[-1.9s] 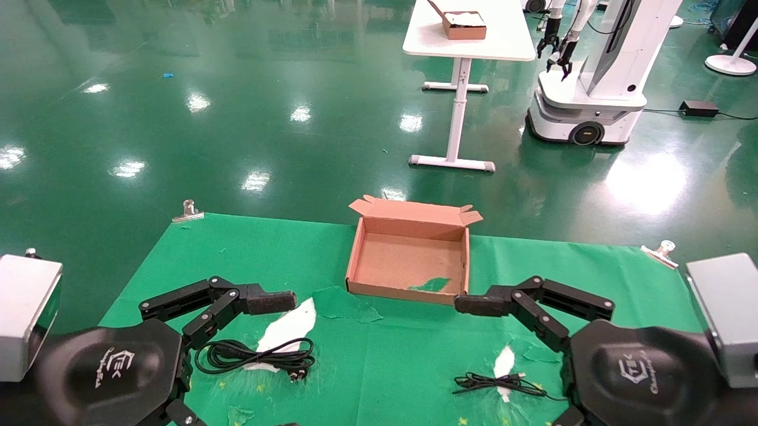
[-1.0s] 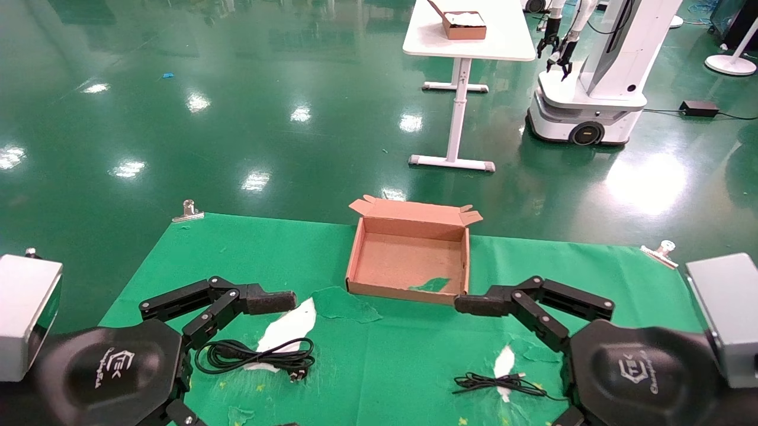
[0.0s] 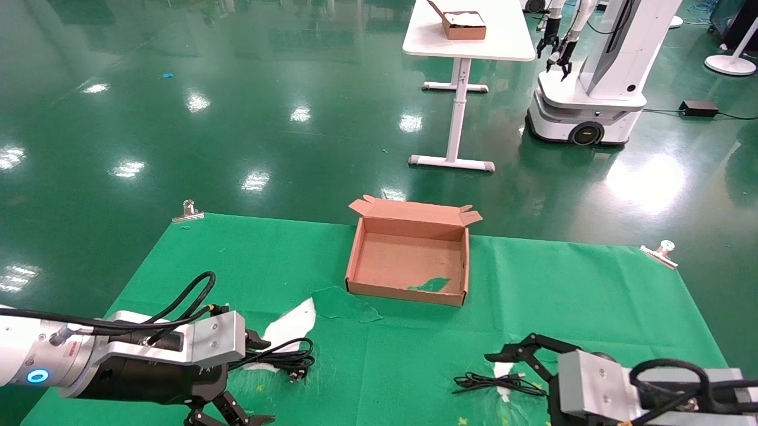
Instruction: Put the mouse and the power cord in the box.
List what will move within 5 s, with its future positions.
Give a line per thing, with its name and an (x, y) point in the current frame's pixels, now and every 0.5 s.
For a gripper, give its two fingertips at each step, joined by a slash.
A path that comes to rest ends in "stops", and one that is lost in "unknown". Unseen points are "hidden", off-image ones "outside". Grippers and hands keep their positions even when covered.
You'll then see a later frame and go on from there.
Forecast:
black coiled power cord: (255, 357) (255, 357) (255, 357) (255, 357) (255, 357) (255, 357) (256, 352) (256, 346) (257, 340) (303, 286) (396, 230)
black wired mouse: (587, 379) (587, 379) (587, 379) (587, 379) (587, 379) (587, 379) (587, 379) (587, 378) (586, 377) (580, 349) (569, 290)
robot's left gripper: (267, 417)/(268, 357) (265, 389)/(266, 339) (263, 365)/(264, 320) (263, 361)/(264, 318) (263, 360)/(265, 317) (263, 360)/(265, 317) (264, 358)/(265, 318) (266, 352)/(267, 325) (267, 344)/(268, 334) (305, 296)/(305, 290) (397, 237)/(398, 230)
robot's right gripper: outside/(491, 362) outside/(487, 361) outside/(502, 365) outside/(525, 370) (510, 392)/(507, 341) (497, 386)/(493, 338) (496, 384)/(492, 340) (493, 378)/(490, 347) (491, 369)/(489, 357) (500, 311)/(501, 307) (554, 228)/(554, 225)

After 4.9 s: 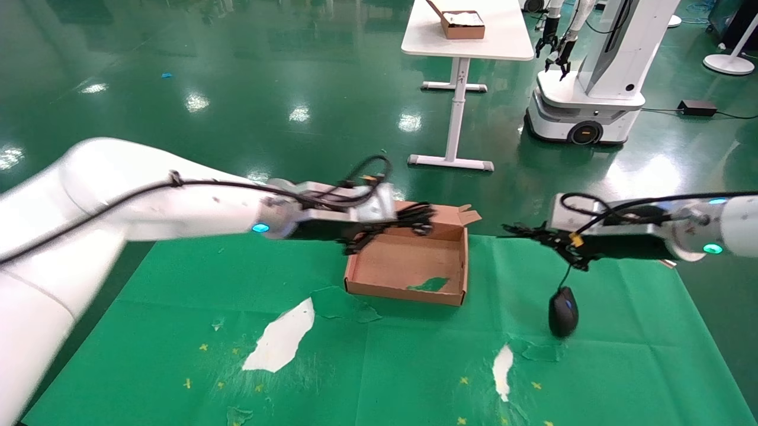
black coiled power cord: (386, 226) (424, 240) (416, 259) (411, 270) (411, 270) (412, 269) (413, 266) stops
black wired mouse: (560, 301) (595, 262) (581, 256) (523, 235) (444, 241) (414, 265) (417, 269) stops
robot's left gripper: (378, 242)/(378, 235) (416, 242)/(417, 235) (407, 236)/(408, 222) (318, 208)/(316, 178) (279, 219)/(276, 178) (279, 221)/(275, 177) (278, 221)/(275, 177) (279, 221)/(275, 177) (279, 221)/(275, 177) (285, 229)/(281, 185) (325, 274)/(314, 230)
robot's right gripper: (538, 241)/(539, 238) (574, 219)/(575, 215) (564, 213)/(565, 209) (509, 175)/(510, 171) (416, 179)/(416, 176) (421, 223)/(421, 220) (431, 227)/(431, 222) (427, 234)/(429, 216) (420, 246)/(432, 210) (423, 256)/(445, 210) (436, 291)/(458, 232)

